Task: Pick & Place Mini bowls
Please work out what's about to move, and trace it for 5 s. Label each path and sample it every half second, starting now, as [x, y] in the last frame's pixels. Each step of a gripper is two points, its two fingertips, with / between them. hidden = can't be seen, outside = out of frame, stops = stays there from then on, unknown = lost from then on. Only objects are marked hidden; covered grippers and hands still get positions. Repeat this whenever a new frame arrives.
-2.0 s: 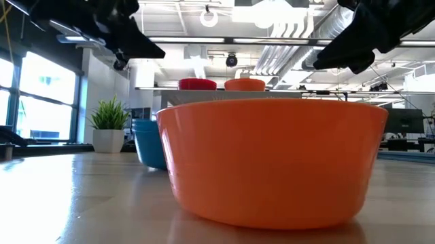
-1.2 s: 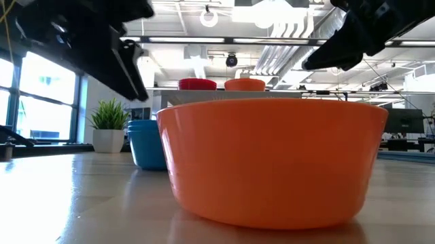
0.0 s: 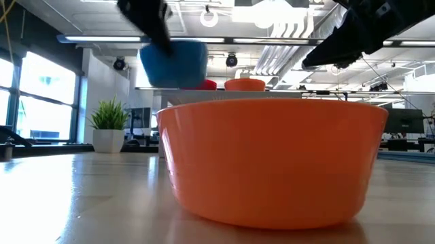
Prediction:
stack of blue bowls: [174, 64] [184, 69] [193, 75] stops
orange bowl: [271, 161] [271, 161] [271, 161] [271, 161] [271, 161] [271, 161] [271, 161] [271, 161] [271, 154] [269, 134] [275, 138]
robot's left gripper: [172, 58]/[172, 58] [195, 50]/[195, 50] [199, 68]/[199, 68] [201, 75]/[201, 75] [205, 68]/[207, 66] [211, 31]/[211, 30] [179, 37]/[179, 36] [159, 70]/[159, 69] stops
robot's right gripper: [307, 59]/[304, 63] [307, 58]/[304, 62] [309, 57]/[305, 62] [309, 57]/[305, 62] [309, 57]/[305, 62] [319, 60]/[314, 64] [332, 47]/[324, 55] [322, 54]/[309, 61] [277, 116]/[269, 127] [265, 121]/[265, 122] [298, 130]/[298, 130]

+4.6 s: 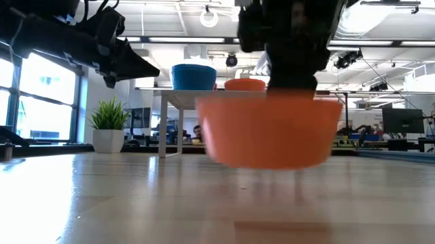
orange bowl: [269, 130] [277, 140] [285, 149] [286, 151] [276, 133] [259, 75] [249, 62] [245, 78] [242, 81] [239, 80] [239, 83]
robot's left gripper: [160, 71]/[160, 71] [158, 73]/[159, 73] [159, 70]/[159, 70] [159, 69]/[159, 69] [160, 67]/[161, 67] [158, 70]/[158, 70] [150, 72]/[150, 72] [148, 68]/[148, 68] [147, 69]/[147, 69] stops
robot's right gripper: [266, 117]/[266, 117] [302, 135]/[303, 135] [291, 98]/[294, 103] [313, 137]/[304, 135] [295, 144]/[295, 144] [257, 53]/[257, 53] [242, 53]/[242, 54] [240, 73]/[240, 73] [236, 75]/[236, 75] stops

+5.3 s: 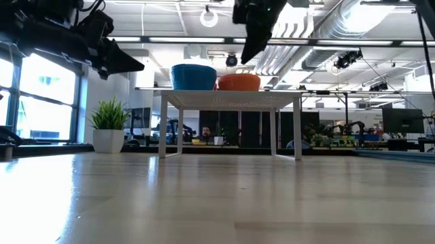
robot's left gripper: [145, 66]/[145, 66] [135, 76]/[135, 76] [122, 73]/[122, 73] [120, 76]/[120, 76] stops
robot's right gripper: [242, 61]/[242, 65] [249, 52]/[249, 53] [299, 43]/[299, 43] [325, 56]/[325, 56] [330, 71]/[330, 71] [329, 83]/[329, 83] stops

